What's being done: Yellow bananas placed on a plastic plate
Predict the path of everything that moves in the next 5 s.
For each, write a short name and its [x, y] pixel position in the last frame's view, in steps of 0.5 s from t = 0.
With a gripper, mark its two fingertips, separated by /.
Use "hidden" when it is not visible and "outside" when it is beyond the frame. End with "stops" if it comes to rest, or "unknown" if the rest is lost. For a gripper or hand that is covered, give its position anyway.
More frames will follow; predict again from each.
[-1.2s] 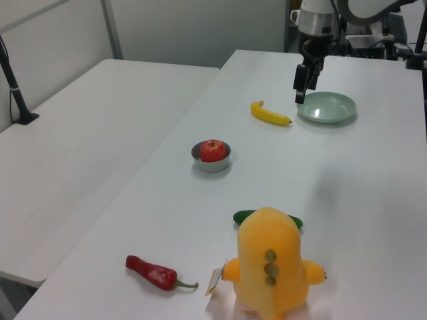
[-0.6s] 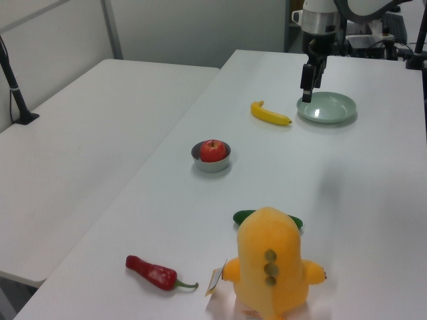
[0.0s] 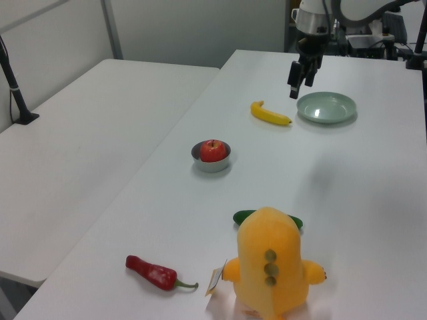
yellow banana: [269, 116] [269, 116] [269, 116] [269, 116] [269, 116] [271, 114] [270, 106] [285, 94] [307, 90] [328, 95] [330, 107]
gripper: [308, 87]/[295, 99] [300, 87]/[283, 95] [289, 94]/[271, 103] [282, 105]/[263, 114] [279, 112]/[262, 120] [270, 115]/[265, 117] [269, 104]/[263, 107] [282, 87]/[276, 89] [307, 89]/[301, 92] [329, 93]/[323, 96] [336, 87]/[320, 97]

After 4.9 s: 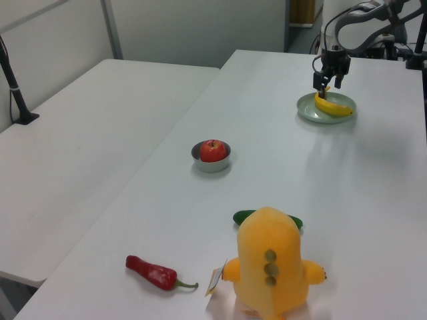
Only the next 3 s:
gripper: [336, 88]/[321, 97] [330, 76]/[313, 87] [321, 74]/[306, 86] [317, 86]/[303, 98] [316, 90]/[303, 103] stops

